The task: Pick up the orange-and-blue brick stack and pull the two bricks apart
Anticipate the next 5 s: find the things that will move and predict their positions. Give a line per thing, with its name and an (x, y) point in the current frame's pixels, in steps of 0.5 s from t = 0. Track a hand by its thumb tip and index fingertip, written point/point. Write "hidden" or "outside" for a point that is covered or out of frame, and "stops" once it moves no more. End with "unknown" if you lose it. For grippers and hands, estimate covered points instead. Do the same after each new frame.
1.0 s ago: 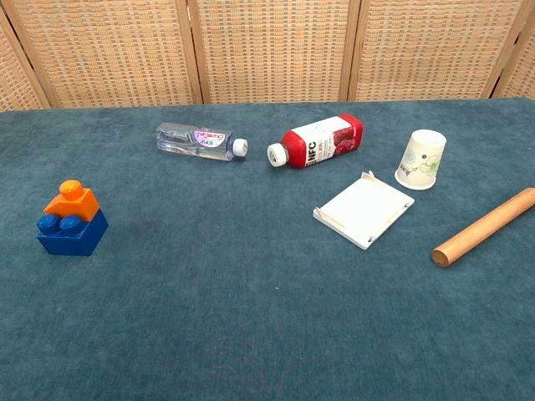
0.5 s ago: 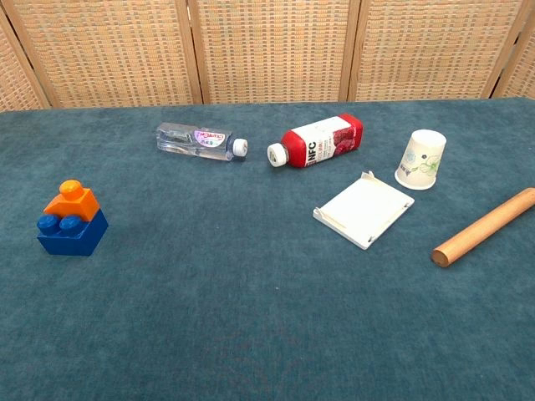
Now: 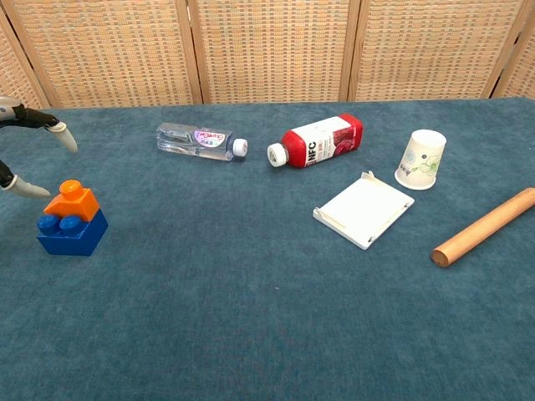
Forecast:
orange toy brick: (73, 203) (73, 203) (76, 202) (70, 179) (73, 98) (149, 30) (233, 12) (283, 19) stops
blue toy brick: (74, 231) (74, 231) (74, 231) (72, 211) (91, 134) (171, 40) (258, 11) (310, 17) (308, 18) (312, 11) (316, 3)
left robot hand: (48, 195)/(76, 151) (63, 200)/(85, 165) (75, 207)/(93, 180) (75, 186)/(86, 165) (74, 103)/(79, 85) (138, 29)/(157, 24) (218, 0)/(241, 0) (273, 0)/(288, 0) stops
right robot hand: outside outside outside outside outside outside (492, 32)/(493, 0) (411, 35)/(405, 0) (342, 30)/(339, 0) (316, 23)/(313, 0) (321, 6)/(316, 0)

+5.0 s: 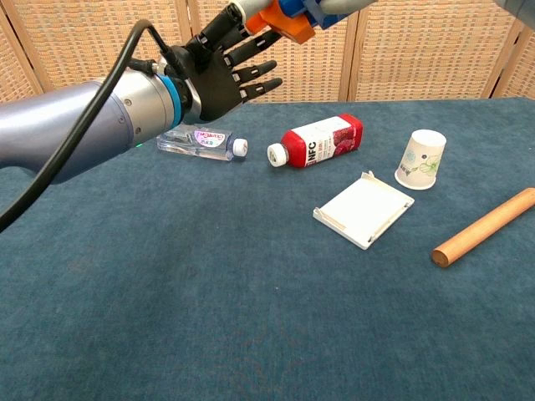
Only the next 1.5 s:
orange toy brick: (283, 18) (200, 17) (119, 62) (81, 114)
blue toy brick: (316, 3) (365, 12) (398, 74) (403, 140)
left robot hand: (272, 0)/(288, 0) (191, 7)/(203, 3) (116, 56)/(121, 38) (79, 114)/(87, 86)
right robot hand: (321, 6)/(316, 0) (374, 22)/(357, 0) (411, 87)/(384, 21) (425, 136)/(386, 52)

